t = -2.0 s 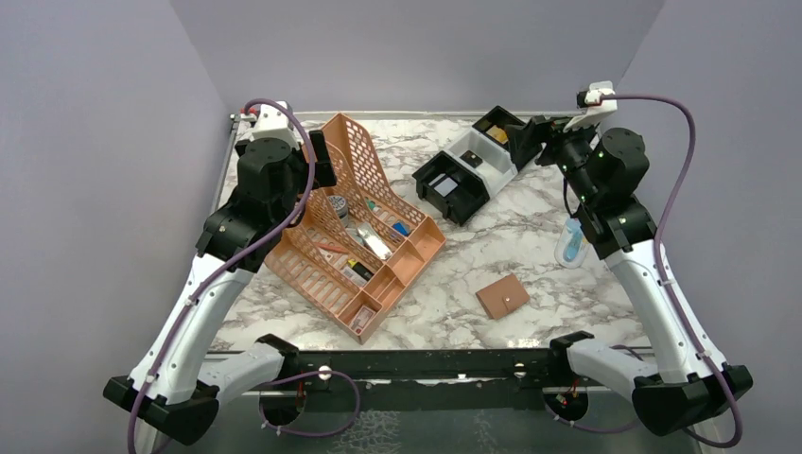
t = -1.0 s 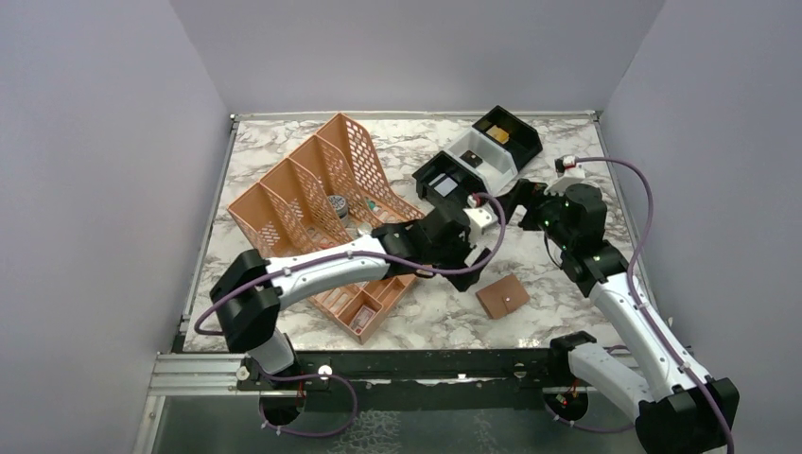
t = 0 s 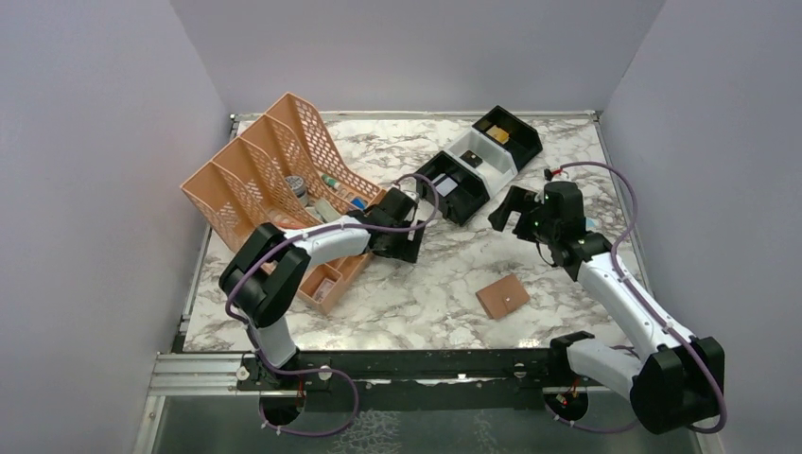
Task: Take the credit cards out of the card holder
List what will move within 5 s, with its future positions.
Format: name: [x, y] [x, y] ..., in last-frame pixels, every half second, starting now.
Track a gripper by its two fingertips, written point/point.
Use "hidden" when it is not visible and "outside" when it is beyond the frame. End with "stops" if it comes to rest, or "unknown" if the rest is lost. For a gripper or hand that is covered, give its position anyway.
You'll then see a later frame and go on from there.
orange mesh desk organizer: [284, 204] [268, 196] [255, 192] [241, 188] [233, 187] [228, 187] stops
black and white three-bin tray: [477, 164] [477, 164] [477, 164] [477, 164] [477, 164] [477, 164] [477, 164] [477, 164] [477, 164] [476, 166] [466, 177]
robot's left gripper: [389, 251]/[416, 257] [381, 223]/[409, 227] [365, 192]/[392, 190] [356, 179]/[382, 176] [345, 173]/[371, 168] [334, 170]/[360, 163] [340, 163]/[370, 156] [357, 181]/[388, 178] [347, 214]/[377, 215] [344, 219]/[375, 221] [343, 221]/[374, 222]
robot's right gripper: [492, 216]/[522, 226] [483, 220]/[512, 230] [481, 226]/[511, 236] [479, 230]/[509, 240] [479, 232]/[508, 241] [478, 232]/[507, 242] [482, 204]/[512, 209] [474, 175]/[492, 174] [469, 178]/[486, 175] [471, 183]/[479, 180] [451, 196]/[456, 194]

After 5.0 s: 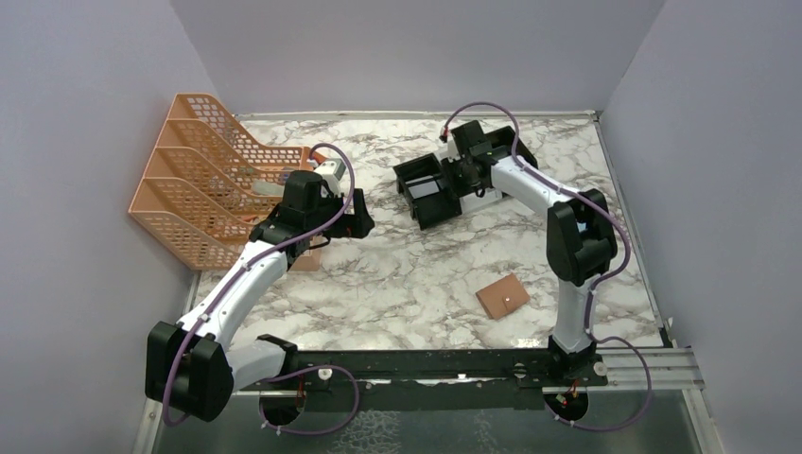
black and white three-bin tray: [466, 177] [456, 197] [449, 209] [445, 218] [448, 217] [449, 217] [449, 217] [452, 216] [448, 216] [441, 215] [437, 214]
robot's left gripper: [343, 221]/[374, 222] [339, 222]/[371, 222] [339, 226]/[372, 225] [343, 233]/[374, 228] [350, 234]/[380, 229] stops
robot's right gripper: [451, 195]/[457, 193] [439, 215]/[445, 213] [433, 230]/[439, 229] [423, 231]/[437, 226] [447, 206]/[467, 202] [466, 209]/[485, 207] [474, 219]/[481, 218] [477, 219]/[482, 218] [471, 225]/[477, 225] [460, 222]/[466, 222] [456, 222]/[464, 222]

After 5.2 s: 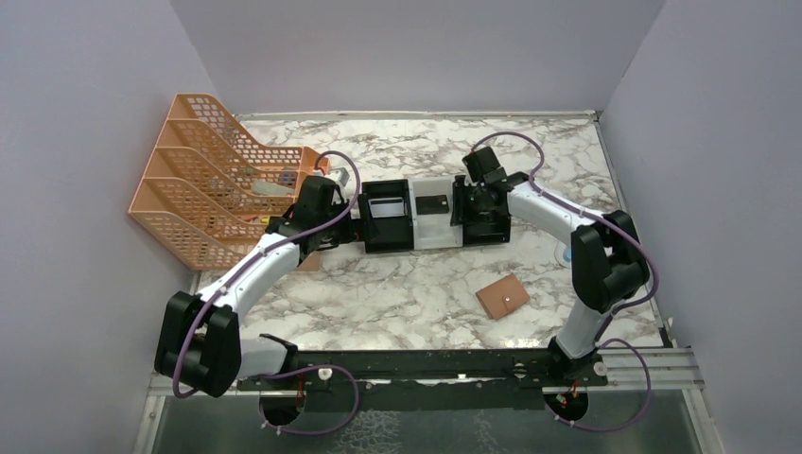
brown leather card holder: [503, 296] [503, 296] [503, 296] [499, 297] [470, 300] [426, 305] [423, 304] [417, 300] stops
robot's left gripper: [348, 233]/[379, 230] [342, 227]/[374, 223] [330, 226]/[361, 219] [329, 224]/[360, 220] [344, 238]/[373, 237] [379, 274]/[406, 276] [380, 290]/[406, 294] [381, 293]/[406, 297] [381, 300]/[401, 302] stops
robot's right gripper: [452, 224]/[463, 224] [457, 213]/[478, 214] [502, 256]/[525, 267] [509, 275]/[533, 295] [480, 285]/[496, 291] [435, 291]/[450, 287] [446, 309]/[457, 309] [421, 295]/[432, 296] [425, 284]/[437, 283] [415, 292]/[426, 289] [415, 296]/[425, 293]

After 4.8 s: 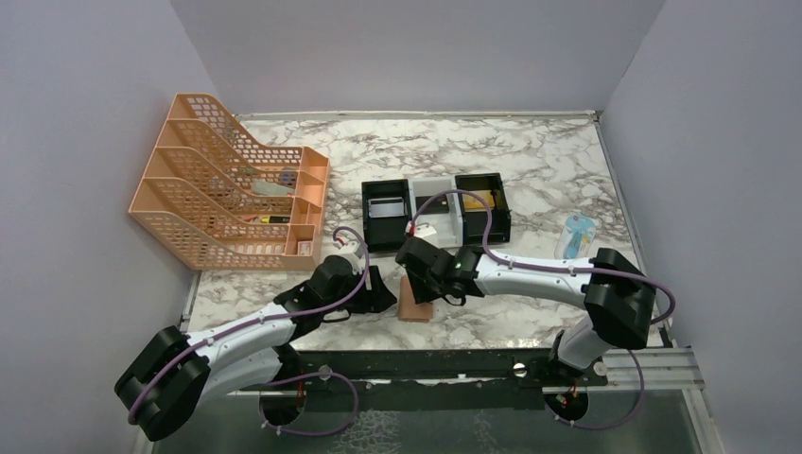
robot's left gripper: [378, 299]/[397, 299] [377, 299]/[396, 299] [382, 298]/[401, 299] [393, 298]/[412, 300] [400, 293]/[412, 295] [395, 294]/[409, 295] [393, 295]/[408, 297] [390, 297]/[405, 299] [383, 298]/[404, 300] [368, 283]/[396, 283] [364, 284]/[392, 284]
robot's right gripper: [416, 294]/[425, 290] [416, 298]/[425, 295] [421, 296]/[423, 295] [419, 296]/[421, 295] [424, 295]/[424, 295] [434, 297]/[439, 296] [439, 299]/[444, 299] [442, 302]/[444, 302] [439, 295]/[439, 295] [424, 285]/[424, 284] [419, 284]/[419, 284]

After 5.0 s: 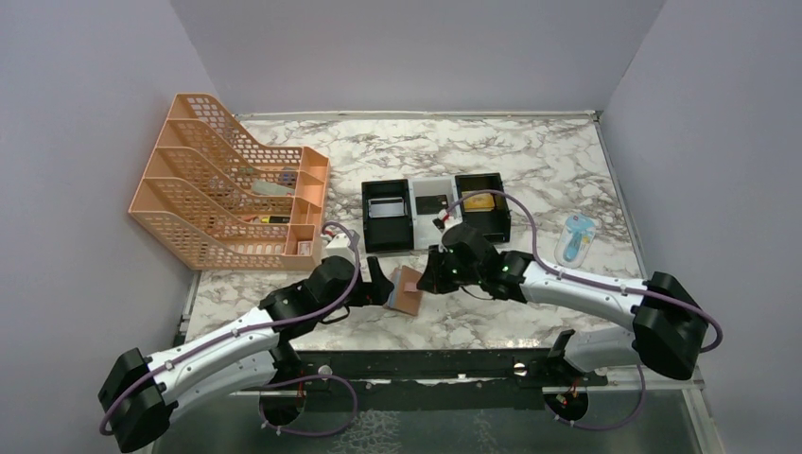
brown leather card holder: [405, 291] [426, 293] stops
robot's left gripper: [364, 284]/[393, 284] [383, 292]/[409, 295] [399, 298]/[417, 302] [404, 297]/[420, 301] [420, 301]/[435, 305] [438, 310]/[450, 315] [440, 312]/[450, 316] [436, 310]/[448, 315] [407, 290]/[428, 296] stops
robot's right gripper: [420, 284]/[420, 284] [462, 298]/[462, 299] [463, 296]/[464, 296] [463, 296]/[463, 296] [462, 296]/[463, 296] [466, 288]/[476, 290] [448, 276]/[450, 276] [445, 294]/[447, 295] stops

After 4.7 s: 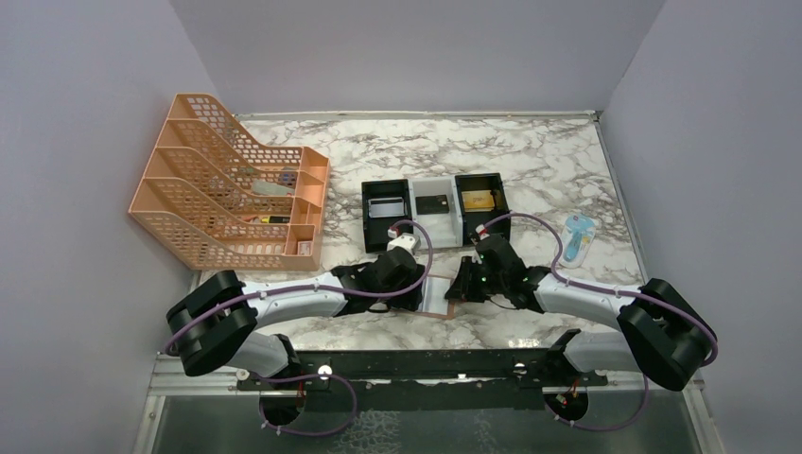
robot's left gripper: [402, 293]/[422, 298] [408, 294]/[427, 299] [414, 294]/[432, 298] [422, 293]/[438, 297] [435, 299]/[449, 303] [434, 300]/[448, 304] [421, 291]/[438, 295] [418, 292]/[436, 296] [425, 291]/[443, 294] stops
robot's right gripper: [447, 296]/[449, 296] [447, 296]/[449, 296] [447, 296]/[449, 296] [450, 296]/[452, 297] [451, 296]/[454, 296] [462, 285]/[467, 286] [449, 287]/[455, 288] [446, 288]/[450, 289] stops

